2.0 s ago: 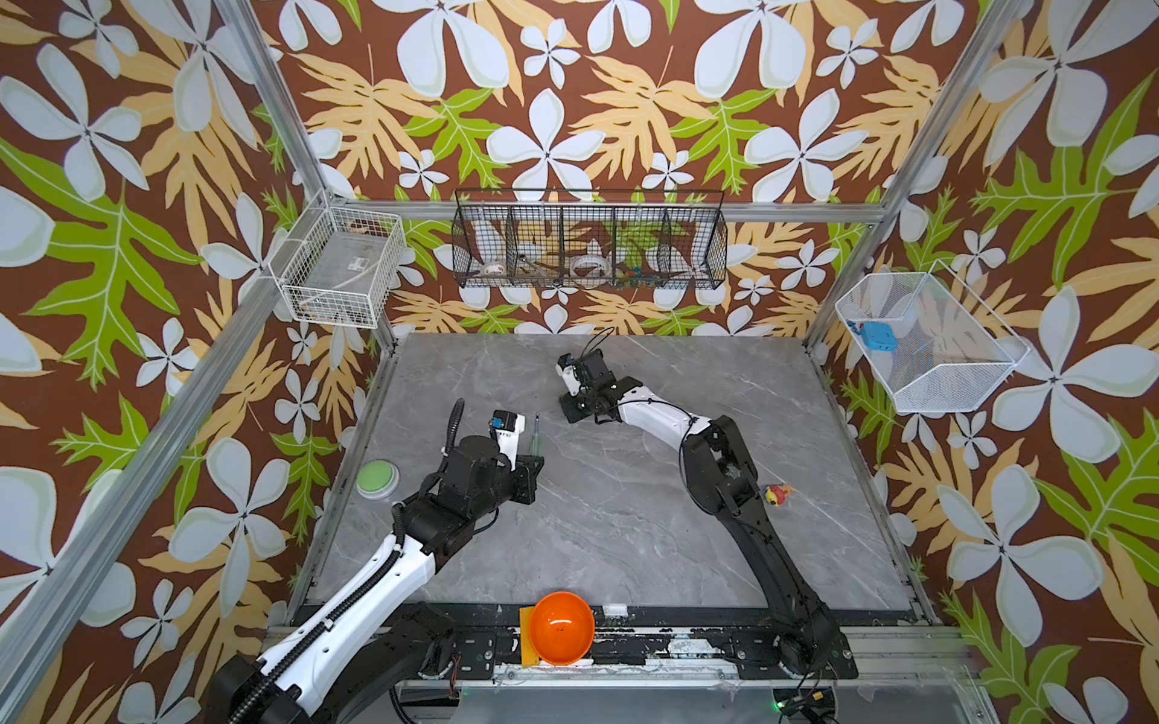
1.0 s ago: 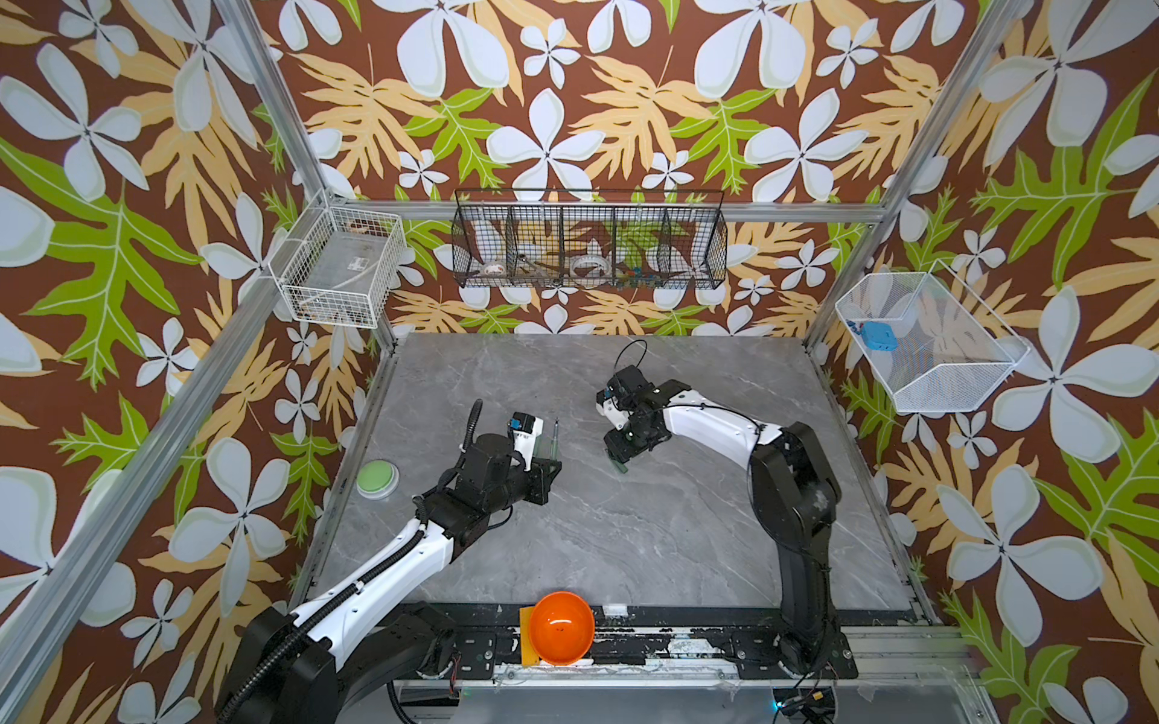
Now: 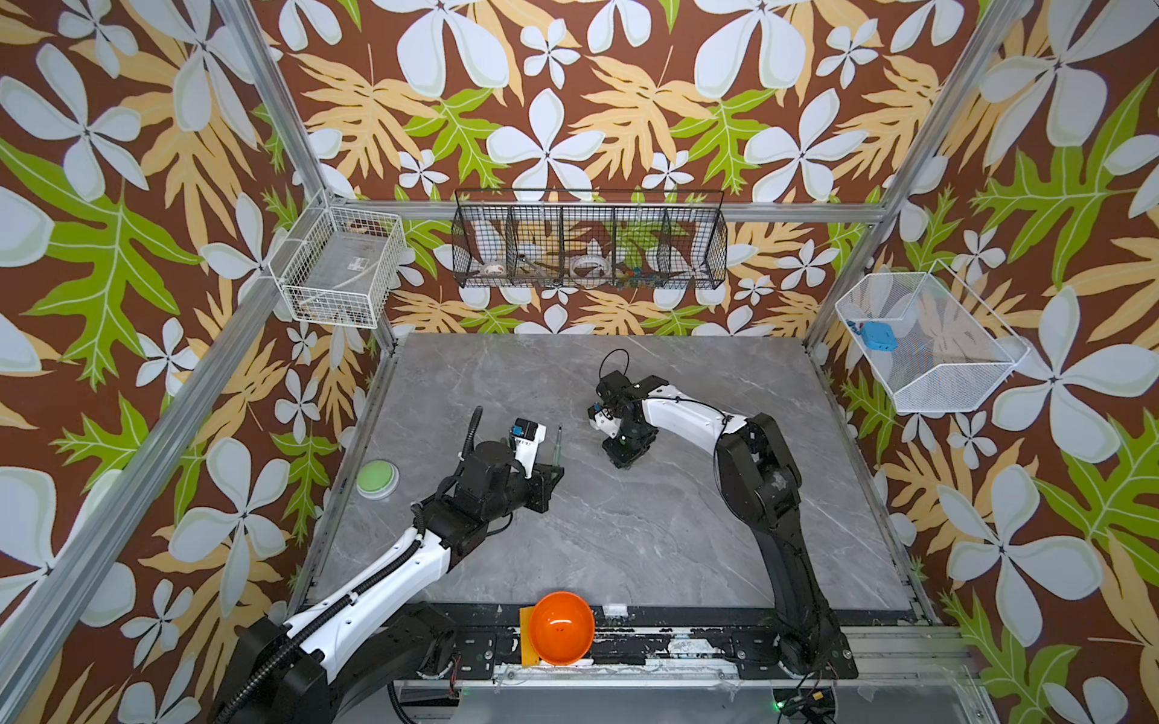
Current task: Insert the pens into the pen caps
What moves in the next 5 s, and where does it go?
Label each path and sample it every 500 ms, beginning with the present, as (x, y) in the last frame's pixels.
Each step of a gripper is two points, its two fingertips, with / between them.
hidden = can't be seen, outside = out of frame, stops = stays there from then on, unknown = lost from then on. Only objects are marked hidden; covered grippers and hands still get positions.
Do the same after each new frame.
green pen: (556, 454) (565, 465) (599, 465) (621, 465) (629, 462) (631, 460) (631, 458) (633, 450) (635, 441) stops
green pen cap: hidden hidden (641, 436) (641, 411) stops
robot's left gripper: (559, 472)/(563, 473) (566, 482)/(569, 484) (598, 479)/(601, 481) (622, 482)/(625, 484) (631, 480)/(634, 482) (632, 480)/(635, 482) (632, 478)/(635, 480) (635, 469)/(638, 471) (638, 455)/(641, 457) stops
robot's right gripper: (617, 469)/(625, 463) (615, 465)/(618, 462) (639, 445)/(642, 444) (640, 414)/(643, 414) (637, 413)/(639, 412) (638, 417)/(640, 416) (636, 422)/(638, 421) (637, 421)/(638, 421) (633, 427)/(639, 424) (634, 413)/(645, 406) (629, 408)/(635, 404)

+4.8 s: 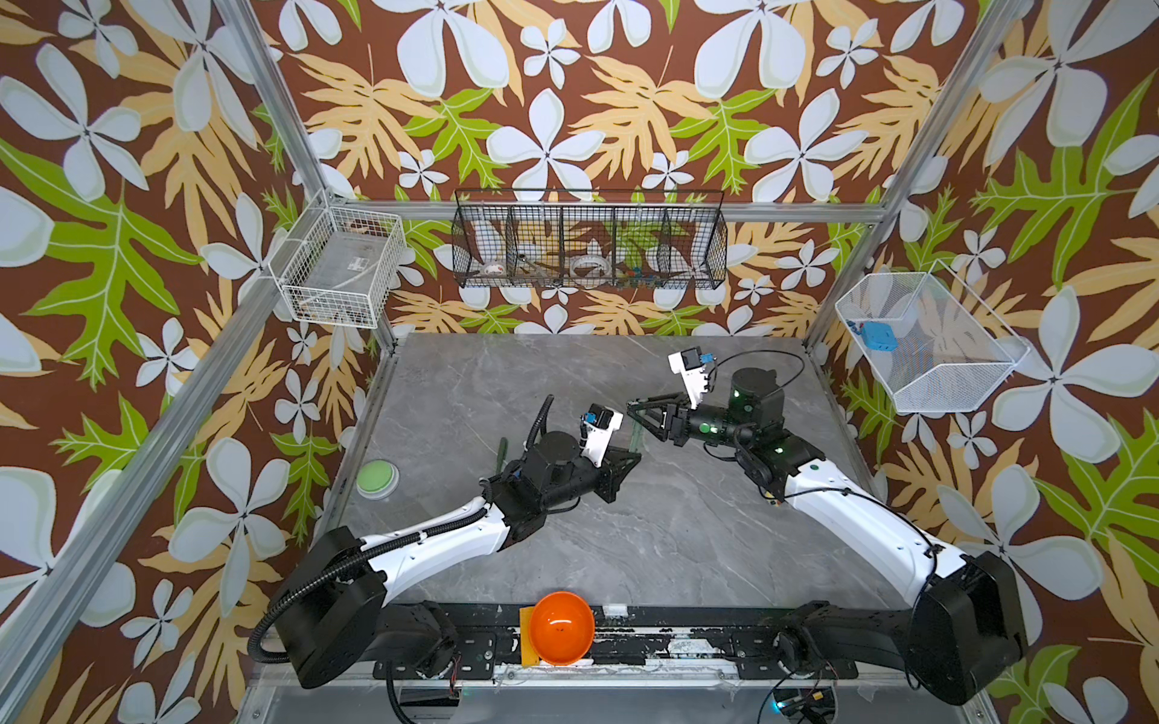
green pen: (636, 438) (636, 438) (642, 420) (652, 414) (651, 418) (647, 423) (648, 421) (649, 417) (650, 409) (634, 410) (589, 439)
green pen cap: (637, 409) (637, 409) (646, 392) (657, 386) (656, 391) (651, 397) (651, 396) (652, 392) (652, 385) (637, 386) (591, 416)
robot's left gripper: (636, 455)/(639, 458) (635, 457)/(639, 459) (645, 434)/(648, 436) (653, 423)/(656, 425) (647, 437)/(650, 439) (648, 442)/(651, 444) (650, 441)/(653, 443) (656, 428)/(659, 430) (656, 426)/(659, 428) (639, 417)/(642, 419) (581, 460)/(585, 461)
robot's right gripper: (629, 409)/(637, 404) (629, 406)/(631, 405) (636, 388)/(637, 387) (647, 380)/(649, 380) (664, 393)/(675, 386) (646, 397)/(652, 390) (646, 396)/(647, 395) (645, 391)/(646, 390) (646, 393)/(646, 392) (683, 396)/(692, 388) (682, 394)/(694, 389)

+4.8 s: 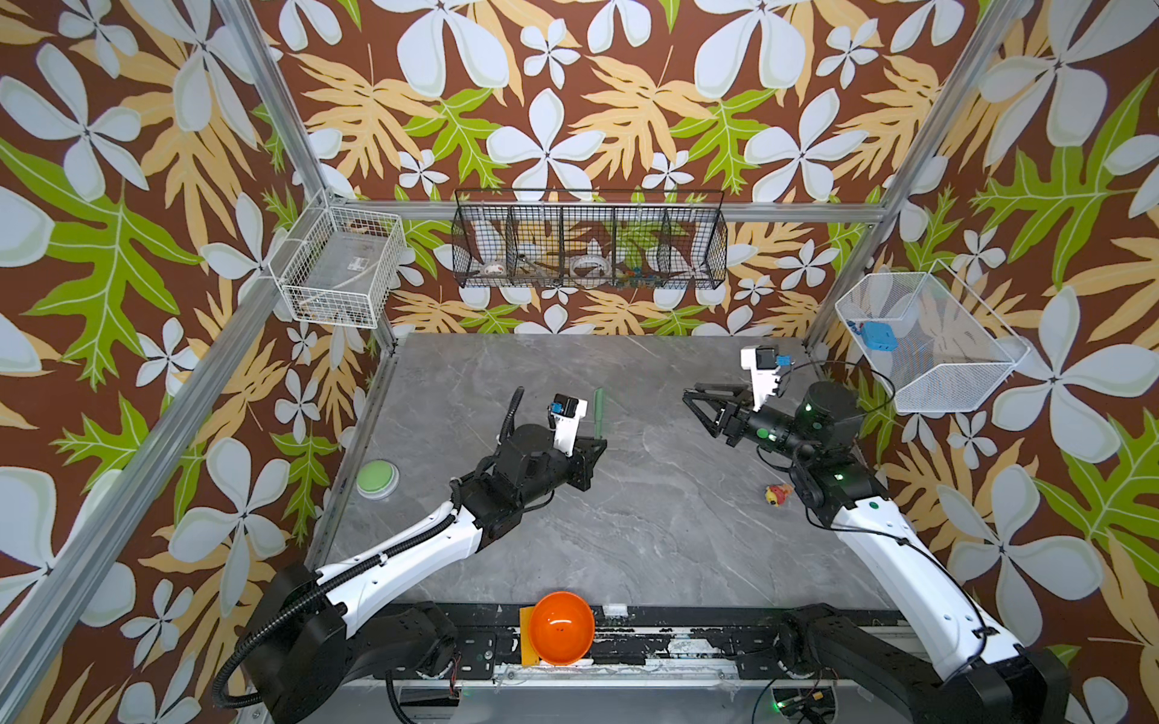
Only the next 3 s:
green pen: (598, 424) (576, 462) hidden hidden (565, 485) stops
green pen cap: (599, 398) (578, 443) hidden hidden (561, 463) stops
robot's left gripper: (601, 442)/(605, 444) (573, 487)/(576, 488) (566, 493)/(570, 493) (558, 488)/(575, 489) (513, 442)/(554, 440) (400, 479)/(447, 460) (421, 448)/(467, 436)
robot's right gripper: (685, 395)/(696, 387) (673, 406)/(686, 403) (672, 417)/(686, 414) (673, 416)/(686, 412) (696, 406)/(722, 404) (754, 455)/(803, 464) (741, 450)/(787, 454)

